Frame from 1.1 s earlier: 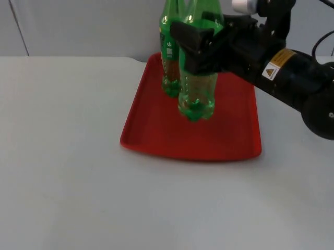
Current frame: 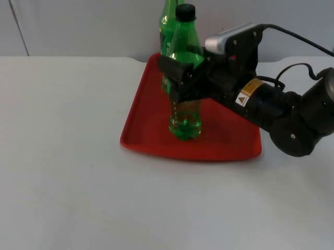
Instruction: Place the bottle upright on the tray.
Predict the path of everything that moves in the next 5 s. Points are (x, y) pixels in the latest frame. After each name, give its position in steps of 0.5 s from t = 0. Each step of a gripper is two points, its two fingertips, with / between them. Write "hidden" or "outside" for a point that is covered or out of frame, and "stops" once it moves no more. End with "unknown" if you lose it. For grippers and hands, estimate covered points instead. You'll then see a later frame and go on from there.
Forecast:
robot's right gripper: (165, 61)/(185, 53) (164, 61)/(186, 53) (161, 62)/(189, 52) (157, 63)/(190, 52) (153, 68)/(185, 51) (170, 72)/(205, 58) (186, 78)/(222, 69) (206, 79)/(246, 71) (222, 69)/(260, 50) (238, 22)/(274, 37) outside

